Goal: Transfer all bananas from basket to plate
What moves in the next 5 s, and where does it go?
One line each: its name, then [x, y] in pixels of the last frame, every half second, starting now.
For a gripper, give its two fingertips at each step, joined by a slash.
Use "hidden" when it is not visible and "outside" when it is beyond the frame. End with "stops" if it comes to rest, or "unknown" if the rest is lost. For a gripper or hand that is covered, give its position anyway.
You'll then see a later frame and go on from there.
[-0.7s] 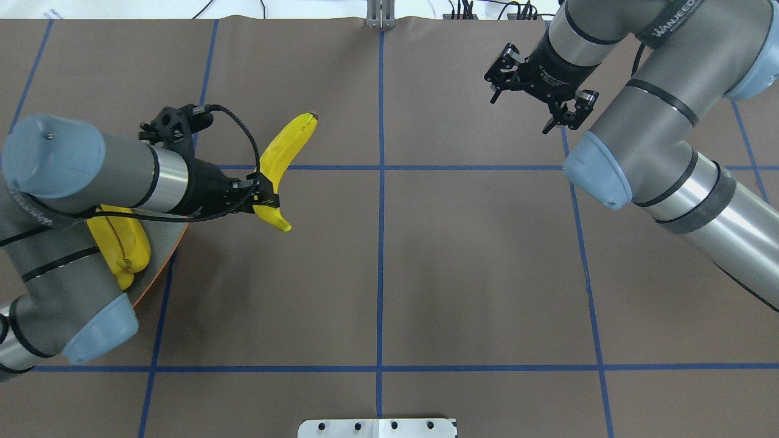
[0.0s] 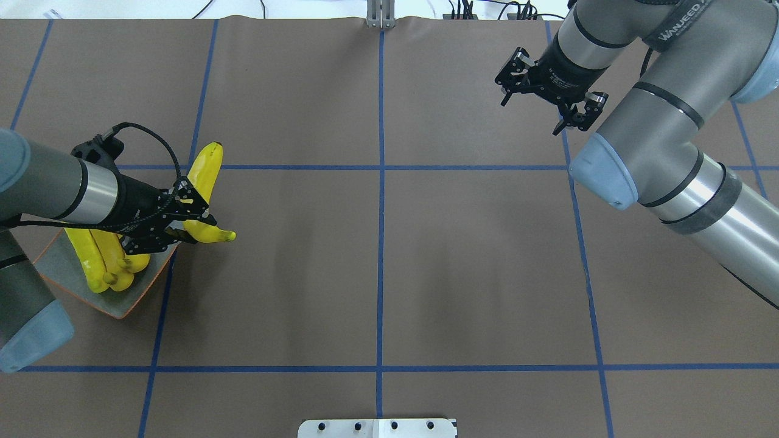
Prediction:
curved yellow banana: [203, 197] [177, 195] [155, 191] [148, 189] [148, 193] [147, 198] [148, 206] [146, 211] stops
robot's left gripper: [195, 237]/[211, 220] [171, 233]/[184, 213] [166, 221]/[175, 200] [162, 217]/[168, 195] [165, 221]/[170, 199] [163, 227]/[169, 206] [164, 235]/[171, 215] [162, 242]/[168, 221] [148, 260]/[162, 220] [134, 254]/[159, 206] [43, 214]/[83, 183]
robot's right gripper: [506, 105]/[553, 130] [508, 103]/[555, 129] [509, 104]/[556, 129] [510, 106]/[557, 131] [511, 106]/[558, 132] [521, 110]/[569, 134] [569, 121]/[620, 138] [604, 116]/[657, 131] [612, 109]/[665, 124] [645, 99]/[698, 114] [710, 107]/[765, 115]

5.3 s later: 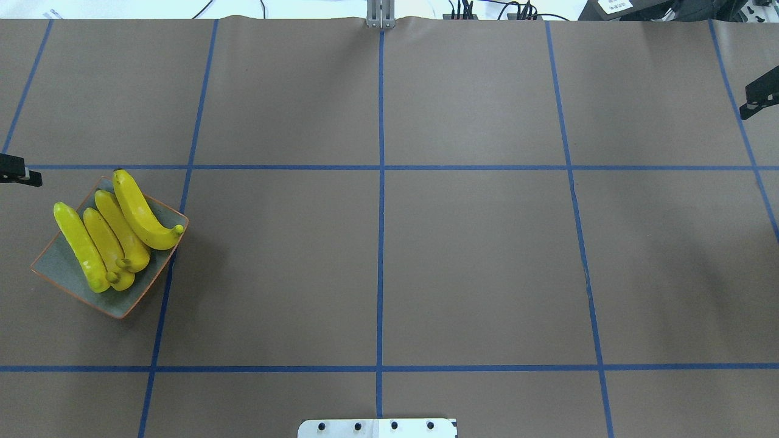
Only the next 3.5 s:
robot's left gripper: outside/[36, 181] outside outside outside outside outside outside outside
robot's right gripper: [744, 115]/outside outside outside outside outside outside outside outside

